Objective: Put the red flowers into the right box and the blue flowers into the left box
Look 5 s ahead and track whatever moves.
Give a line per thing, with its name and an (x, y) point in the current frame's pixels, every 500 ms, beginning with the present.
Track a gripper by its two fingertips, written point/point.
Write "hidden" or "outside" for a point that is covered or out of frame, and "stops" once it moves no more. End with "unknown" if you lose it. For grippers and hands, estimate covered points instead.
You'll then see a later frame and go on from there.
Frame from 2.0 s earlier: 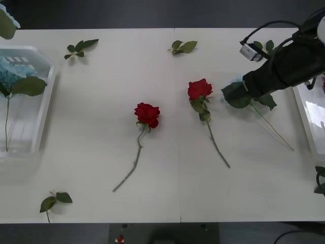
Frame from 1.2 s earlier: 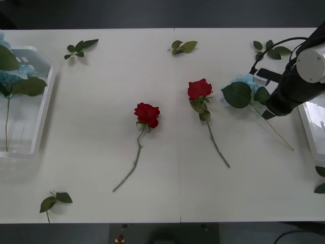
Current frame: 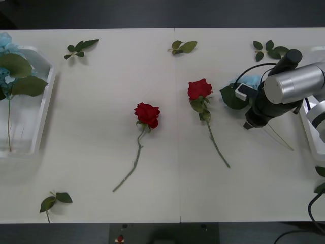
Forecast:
blue flower: (248, 101) (243, 103) (242, 102) (232, 72) (231, 39) (186, 30) (161, 20) (147, 21) (142, 21) (143, 21) (108, 20)
robot's left gripper: outside outside (41, 88)/(19, 84) (82, 86)/(59, 86) (100, 87)/(84, 89) (107, 87)/(99, 84) (116, 87)/(108, 82) (126, 86)/(117, 81) (121, 84)/(121, 84) (121, 84)/(121, 84) (106, 72)/(105, 72)
robot's right gripper: (246, 126)/(261, 107) (250, 114)/(254, 110) (251, 112)/(251, 112) (234, 92)/(235, 92) (223, 61)/(223, 61) (177, 40)/(177, 40) (150, 20)/(150, 20) (128, 23)/(128, 23) (128, 22)/(128, 22) (128, 20)/(129, 24) (126, 12)/(131, 29)

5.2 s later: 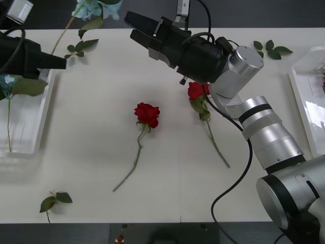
blue flower: (11, 69) (12, 69) (13, 70) (13, 70) (15, 72) stops
red rose with leaves: (204, 109) (204, 109) (204, 109) (204, 109) (204, 109) (204, 110) (204, 110) (204, 110) (204, 111) (204, 108) (234, 91)
robot's left gripper: (63, 63)/(63, 63) outside outside outside outside outside (13, 120)/outside (72, 128)/(48, 116) (116, 136)/(90, 127) (142, 140)/(115, 133) (151, 138)/(125, 132)
robot's right gripper: (125, 14)/(130, 30) (166, 72)/(175, 71) (221, 102)/(235, 89) (220, 111)/(234, 91) (194, 117)/(211, 98) (185, 124)/(203, 107) (186, 123)/(204, 108) (189, 124)/(207, 109) (195, 121)/(206, 112) (200, 116)/(201, 116) (225, 99)/(226, 99)

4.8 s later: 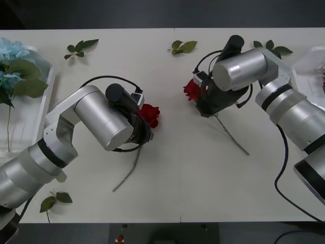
red rose with leaves: (205, 105) (277, 69) (321, 43) hidden hidden (316, 88) stops
red rose with bare stem: (142, 132) (142, 132) (142, 132) (142, 132) (145, 132) (148, 126) (146, 109) (144, 85) (151, 47) (157, 37) (157, 35)
robot's left gripper: (150, 136)/(124, 129) (148, 141)/(123, 135) (151, 148)/(126, 141) (148, 147)/(131, 142) (142, 145)/(137, 144) (138, 138)/(138, 138) (139, 118)/(139, 118) (135, 105)/(135, 105) (145, 74)/(145, 74) (157, 56)/(157, 56) (156, 55)/(156, 55)
robot's right gripper: (206, 111)/(206, 110) (275, 76)/(276, 76) outside outside outside outside outside (274, 84)/(287, 83) (241, 93)/(240, 95) (217, 100)/(208, 101) (181, 104)/(178, 100)

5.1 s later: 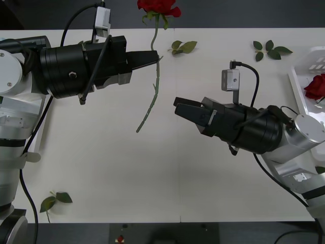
red rose with bare stem: (156, 35) (156, 35) (156, 35) (156, 35) (156, 36) (164, 34) (218, 31) (299, 29) hidden hidden hidden
robot's left gripper: (156, 55)/(156, 56) (156, 56)/(156, 56) (156, 56)/(156, 56) (156, 56)/(156, 56) (158, 52)/(155, 58) (161, 47)/(153, 63) (154, 46)/(147, 61) (119, 68)/(111, 69) (86, 94)/(83, 75) (66, 98)/(68, 75) (67, 95)/(70, 71)
robot's right gripper: (174, 106)/(173, 100) (142, 101)/(148, 95) (120, 98)/(132, 91) (125, 95)/(127, 93) (126, 94)/(126, 94) (126, 94)/(126, 94) (187, 87)/(187, 87) (281, 79)/(281, 79) outside outside outside

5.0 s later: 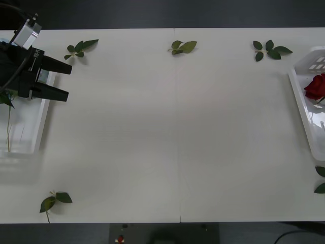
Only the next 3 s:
robot's right gripper: outside outside (304, 104)/(323, 101) (255, 110)/(259, 98) (211, 98)/(211, 80) (160, 100)/(164, 79) (149, 94)/(156, 76)

